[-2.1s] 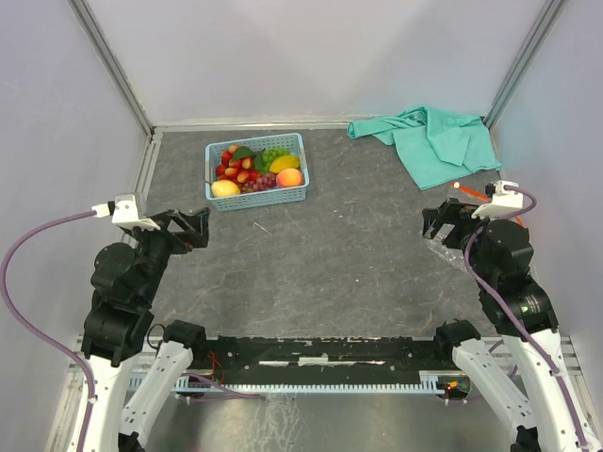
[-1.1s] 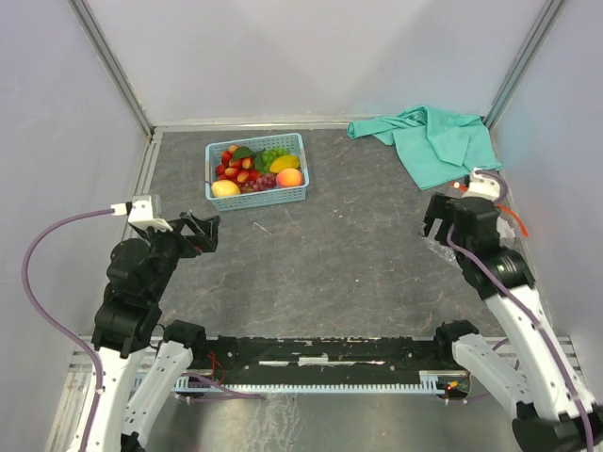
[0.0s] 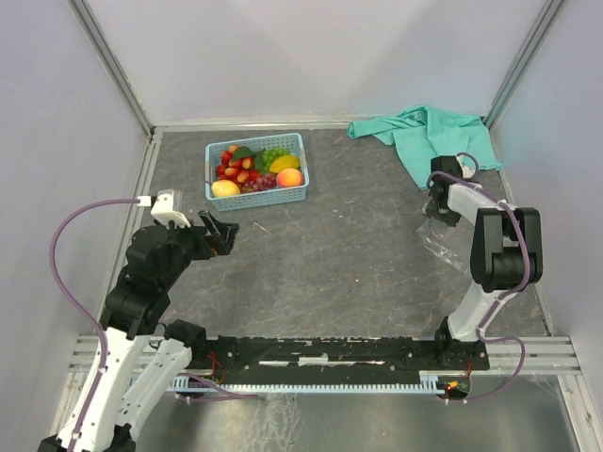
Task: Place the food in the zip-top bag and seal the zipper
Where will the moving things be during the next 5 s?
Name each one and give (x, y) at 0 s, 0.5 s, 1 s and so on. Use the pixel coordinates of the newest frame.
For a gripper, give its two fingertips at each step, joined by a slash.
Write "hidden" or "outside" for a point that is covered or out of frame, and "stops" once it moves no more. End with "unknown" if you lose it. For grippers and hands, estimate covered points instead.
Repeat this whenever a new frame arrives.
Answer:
clear zip-top bag with orange zipper: (470, 229) (462, 227) (421, 220) (378, 226) (338, 240) (319, 245) (307, 247) (303, 249) (303, 251) (290, 251) (271, 248)
robot's left gripper: (208, 227)/(237, 224) (213, 230)/(241, 225) (225, 230)/(251, 225) (241, 225)/(265, 220) (255, 225)/(275, 218) (244, 241)/(263, 230) (252, 250)/(265, 239) (250, 240)/(263, 230) (259, 236)/(268, 231) (266, 231)/(266, 231) (251, 220)/(251, 220)
robot's right gripper: (434, 217)/(449, 223) (439, 219)/(439, 219) (401, 215)/(401, 215) (369, 233)/(369, 233) (343, 244)/(343, 244) (324, 255)/(324, 255) (314, 261)/(314, 261) (310, 264)/(310, 264) (309, 266)/(309, 266) (312, 269)/(312, 268) (309, 266)/(323, 243)

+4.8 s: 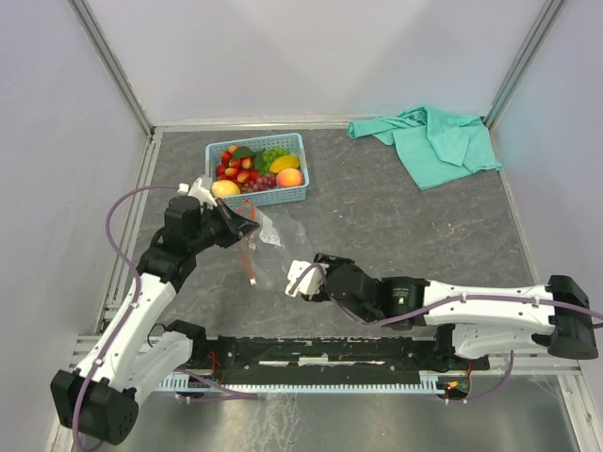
clear zip-top bag with orange zipper: (279, 250) (267, 245) (276, 241) (285, 236) (292, 235) (297, 234) (304, 231) (302, 230) (303, 234) stops
robot's left gripper: (257, 224)/(257, 224) (253, 216)/(253, 216) (265, 209)/(265, 209) (272, 207)/(272, 207) (276, 208)/(276, 208) (282, 209)/(282, 209) (282, 211)/(282, 211) (259, 225)/(268, 214) (263, 242)/(275, 229) (272, 240)/(278, 233) (279, 238)/(279, 238)
robot's right gripper: (315, 276)/(322, 257) (293, 251)/(316, 229) (263, 248)/(293, 227) (267, 237)/(298, 221) (276, 240)/(305, 227) (280, 237)/(307, 226) (297, 233)/(301, 231) (307, 233)/(307, 233) (308, 240)/(308, 240) (307, 244)/(307, 244) (308, 245)/(308, 245)

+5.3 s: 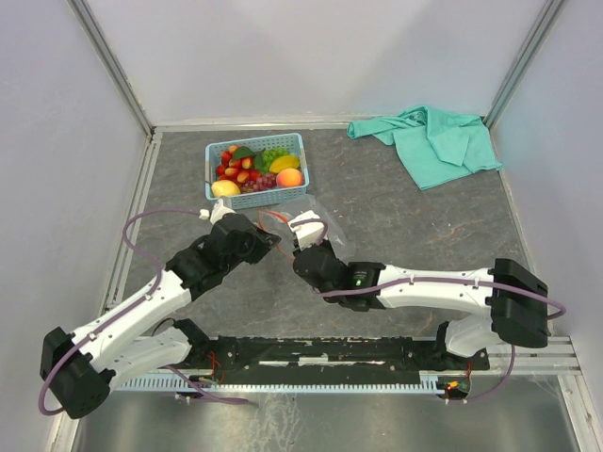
clear zip-top bag with orange zipper: (306, 235) (307, 235) (315, 231) (328, 223) (342, 217) (352, 213) stops
robot's left gripper: (278, 238)/(278, 238) (278, 239)/(278, 239) (284, 243)/(284, 243) (293, 232)/(295, 232) (281, 219)/(301, 217) (260, 193)/(287, 190) (265, 182)/(290, 179) (275, 180)/(299, 178) (283, 190)/(304, 187) (282, 187)/(301, 185) (274, 180)/(294, 178)
robot's right gripper: (306, 246)/(311, 243) (305, 226)/(312, 222) (333, 212)/(333, 212) (356, 206)/(356, 206) (366, 207)/(366, 207) (376, 207)/(376, 207) (373, 208)/(373, 208) stops

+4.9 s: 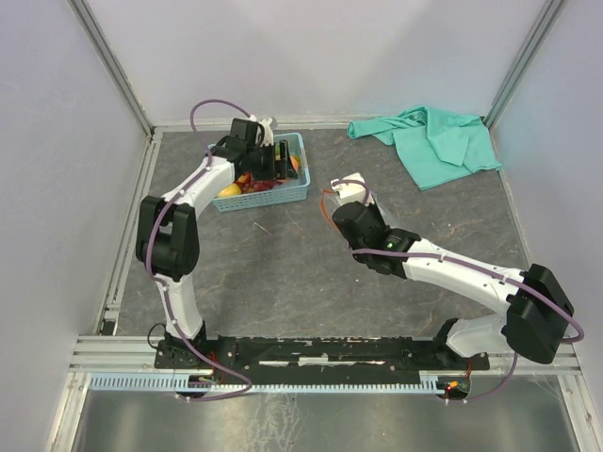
clear zip-top bag with orange zipper: (358, 215) (349, 212) (349, 215) (358, 216) (354, 217) (340, 221) (334, 218) (332, 219) (329, 221) stops
orange peach: (286, 168) (289, 170) (314, 186) (319, 205) (312, 206) (299, 207) (298, 206) (298, 211) (302, 216) (306, 222) (308, 221)
robot's left gripper: (276, 178)/(296, 177) (280, 183)/(300, 182) (306, 201)/(326, 200) (307, 220)/(328, 220) (303, 222)/(327, 224) (281, 221)/(307, 223) (290, 218)/(316, 221) (281, 225)/(308, 227) (279, 224)/(311, 225) (261, 221)/(293, 218) (271, 229)/(280, 228)
robot's right gripper: (371, 211)/(371, 211) (362, 209)/(362, 209) (354, 210)/(354, 210) (348, 204)/(348, 204) (337, 209)/(337, 209) (330, 210)/(330, 210) (322, 211)/(322, 211) (317, 210)/(317, 210) (313, 214)/(313, 214) stops

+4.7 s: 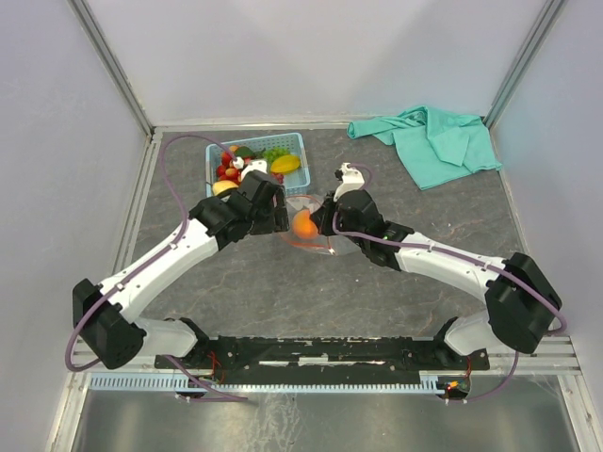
clear zip-top bag with orange zipper: (325, 223) (325, 217) (328, 212) (335, 207) (341, 204) (344, 210) (349, 209) (347, 210) stops
orange peach: (305, 225) (309, 219) (317, 216) (331, 213) (345, 210) (348, 219) (356, 217) (357, 222) (355, 227) stops
robot's left gripper: (259, 224)/(285, 221) (277, 227)/(277, 227) (292, 193)/(292, 193) (301, 191)/(301, 191) (304, 192)/(304, 192) (281, 185)/(302, 186) (215, 166)/(244, 161) (212, 188)/(236, 177) (218, 196)/(239, 182) stops
robot's right gripper: (312, 215)/(312, 215) (316, 215)/(316, 215) (343, 195)/(343, 195) (366, 189)/(366, 189) (367, 192)/(367, 192) (369, 193)/(369, 193) (371, 191)/(371, 191) (365, 198)/(365, 198) stops

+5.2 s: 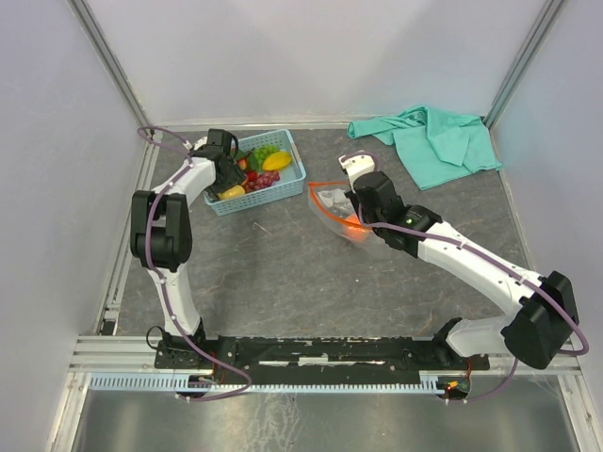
clear zip-top bag with orange zipper: (345, 213) (344, 214) (339, 217) (332, 222) (332, 222) (335, 219) (337, 217) (333, 219) (328, 223) (321, 223) (313, 221)
orange peach: (355, 228) (355, 228) (346, 231) (334, 234) (336, 231) (346, 224) (350, 220) (339, 223) (329, 227) (314, 230) (297, 231)
yellow pear: (231, 191) (232, 186) (256, 180) (286, 174) (303, 188) (305, 209) (308, 223) (310, 225) (310, 229) (309, 234) (308, 239)
robot's left gripper: (218, 197)/(237, 184) (214, 184)/(235, 171) (232, 176)/(254, 164) (267, 162)/(289, 156) (297, 183)/(318, 182) (295, 200)/(318, 203) (293, 211)/(317, 217) (285, 204)/(316, 208) (261, 215)/(291, 214) (281, 209)/(281, 209) (294, 190)/(294, 190)
robot's right gripper: (364, 200)/(364, 200) (362, 201)/(362, 201) (354, 202)/(354, 202) (343, 204)/(343, 204) (335, 208)/(335, 208) (332, 202)/(332, 202) (327, 202)/(327, 202) (325, 202)/(325, 202) (326, 204)/(326, 204) (325, 206)/(325, 206) (333, 201)/(333, 201)

